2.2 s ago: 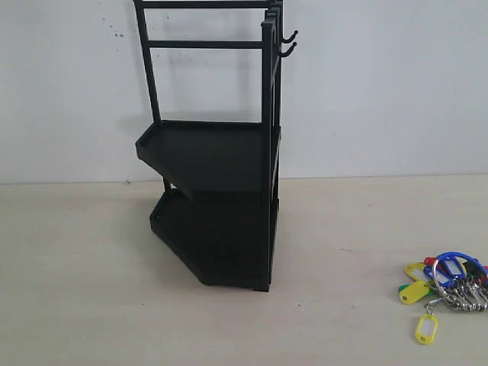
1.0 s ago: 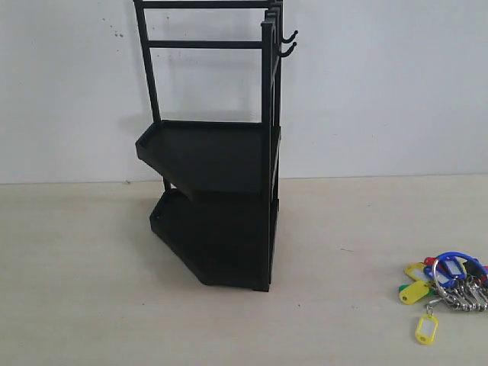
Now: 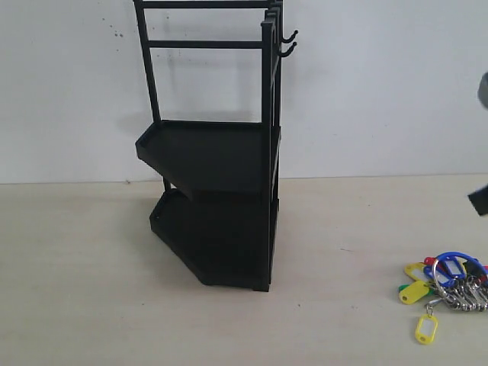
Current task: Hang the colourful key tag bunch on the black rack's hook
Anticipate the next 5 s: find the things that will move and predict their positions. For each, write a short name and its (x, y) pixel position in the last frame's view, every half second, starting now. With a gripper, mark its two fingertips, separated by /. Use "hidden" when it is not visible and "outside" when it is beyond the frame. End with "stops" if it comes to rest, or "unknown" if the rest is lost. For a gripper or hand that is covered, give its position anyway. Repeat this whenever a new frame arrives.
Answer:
colourful key tag bunch: (448, 288) (448, 288) (448, 288) (448, 288) (448, 288) (448, 289) (445, 279) (419, 255) (373, 224) (374, 155) (376, 120)
robot's right gripper: outside outside (475, 236)/(475, 236) (472, 213)/(472, 212) (472, 235)/(472, 234) (463, 273)/(467, 245) (457, 272)/(457, 269) (461, 198)/(463, 196) (384, 179)/(386, 180) (396, 104)/(398, 105) (449, 111)/(452, 111)

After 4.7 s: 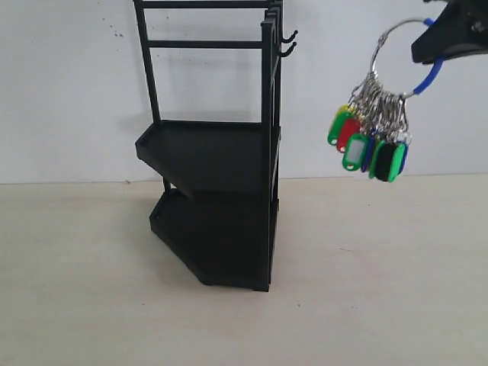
colourful key tag bunch: (380, 111) (373, 126) (361, 141) (350, 149) (347, 153) (354, 146) (382, 127) (366, 126) (348, 95) (320, 113) (292, 130)
robot's right gripper: (419, 48)/(422, 48) (392, 119)/(394, 119) (385, 80)/(387, 81) (387, 72)/(389, 73) (370, 95)/(372, 95) (372, 86)/(374, 87) (400, 74)/(402, 74) (397, 76)/(400, 76) (318, 45)/(320, 45) (289, 72)/(291, 71) (281, 88)/(285, 87)

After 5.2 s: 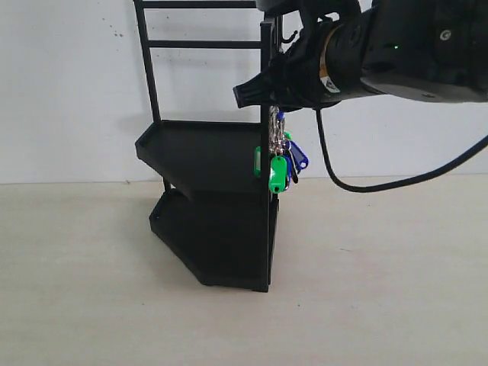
robot's right gripper: (269, 90)/(302, 80) (330, 29)/(365, 23) (443, 110)/(443, 110) (479, 227)/(479, 227) outside outside outside outside outside outside outside

